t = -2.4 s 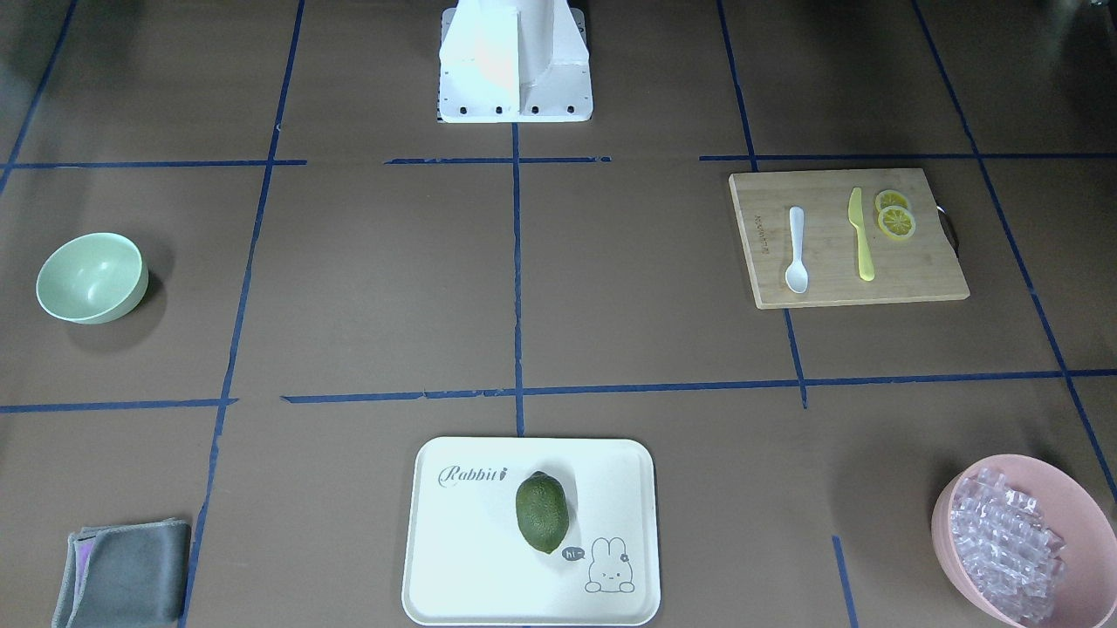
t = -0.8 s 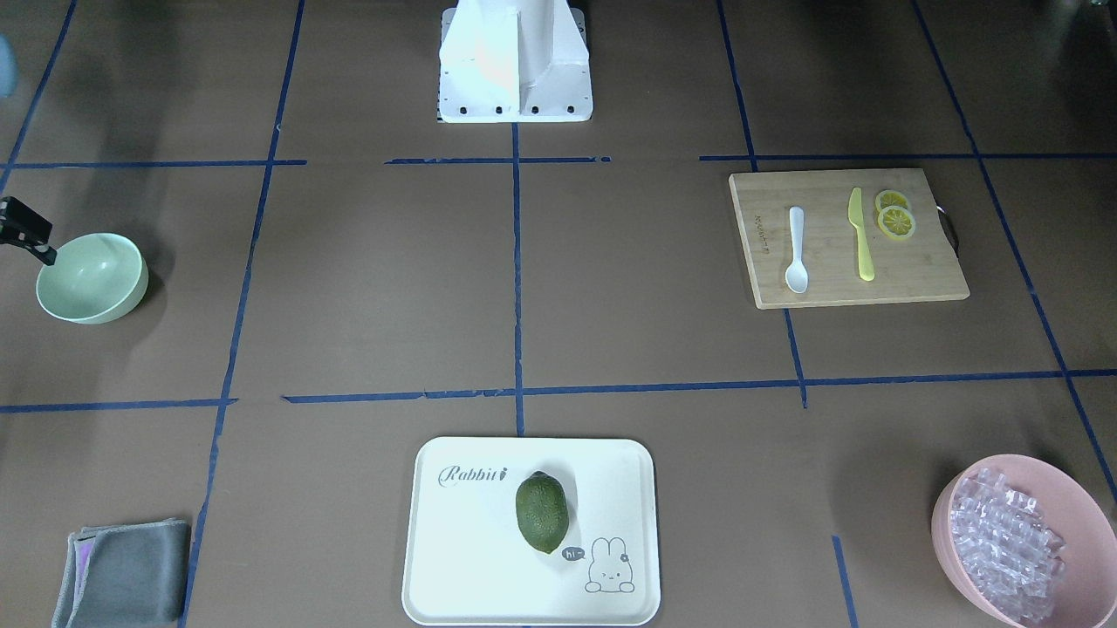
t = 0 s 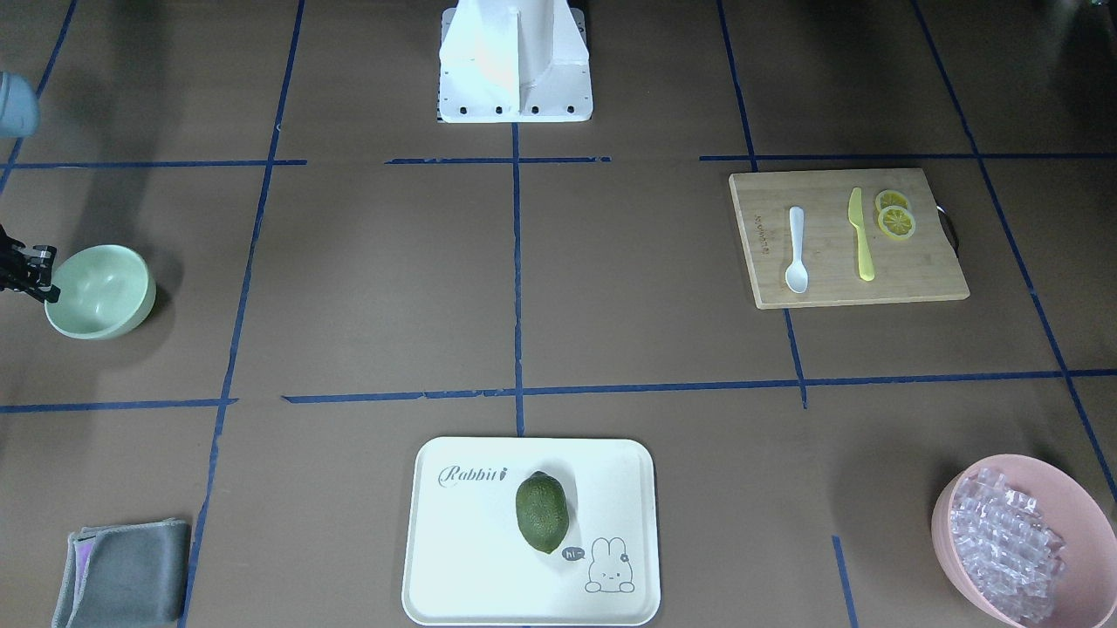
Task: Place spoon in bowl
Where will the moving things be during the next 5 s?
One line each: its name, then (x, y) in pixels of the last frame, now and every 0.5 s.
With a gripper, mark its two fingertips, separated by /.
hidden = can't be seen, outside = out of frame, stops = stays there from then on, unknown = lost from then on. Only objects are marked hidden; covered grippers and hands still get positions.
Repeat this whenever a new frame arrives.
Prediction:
mint green bowl: (100, 291) (136, 291) (240, 282) (392, 267) (445, 267) (487, 270) (525, 272) stops
robot's right gripper: (63, 297)/(51, 298) (83, 290)/(80, 290) (175, 300)/(172, 300) (346, 269)/(343, 270) (459, 254)/(456, 254) (486, 260)/(483, 260) (493, 264)/(482, 264) (471, 293)/(408, 295) (253, 342)/(175, 356) (29, 328)/outside outside

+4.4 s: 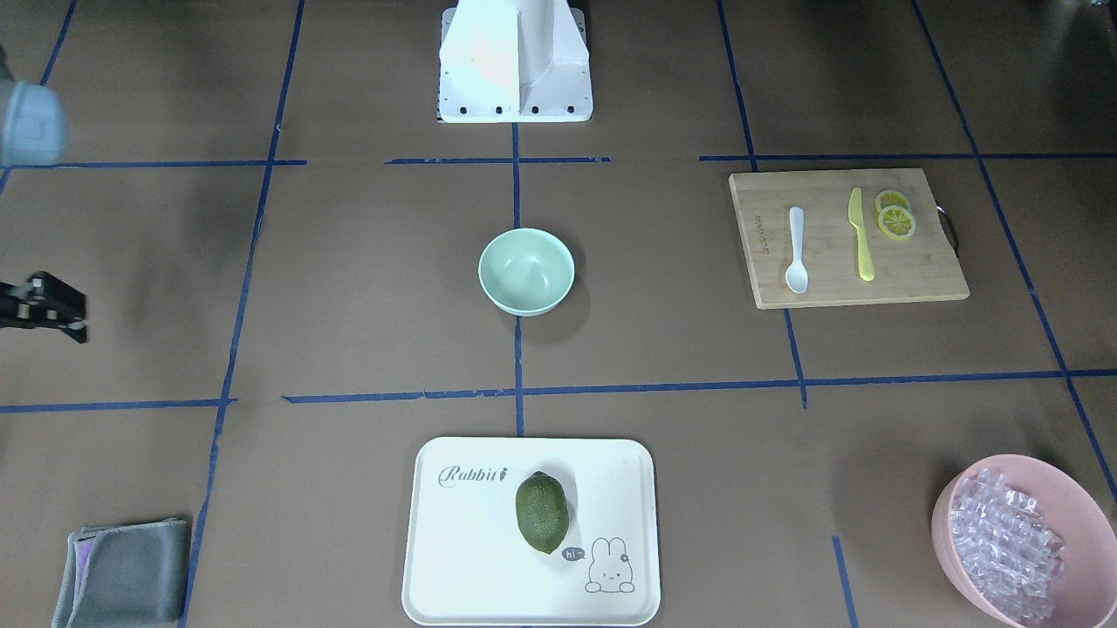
robot's left gripper: outside outside outside (1070, 260)/(998, 242) (949, 260)/(885, 247) (872, 255)/(814, 240) (851, 252)/(795, 237) (829, 247)/(778, 234) (810, 247)/(781, 240) (800, 246)/(790, 243) (796, 244)/(785, 241)
robot's right gripper: (89, 338)/(4, 363) outside outside outside outside stops

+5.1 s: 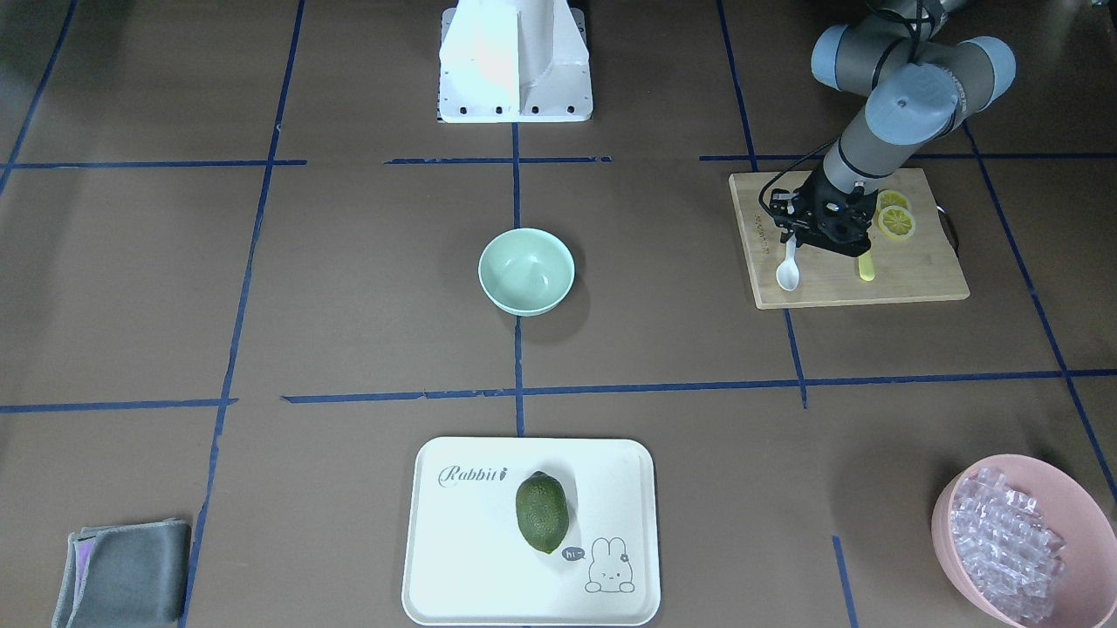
white plastic spoon: (789, 255) (750, 264) (678, 269) (603, 265) (532, 262) stops
robot's left gripper: (794, 245)/(783, 241) (757, 252)/(746, 248) (669, 251)/(657, 248) (558, 252)/(546, 250) (535, 246)/(524, 243) (530, 240)/(517, 236) (545, 241)/(501, 227) (602, 256)/(541, 241) (780, 290)/(715, 269) (1024, 294)/(954, 268) outside/(1072, 225)

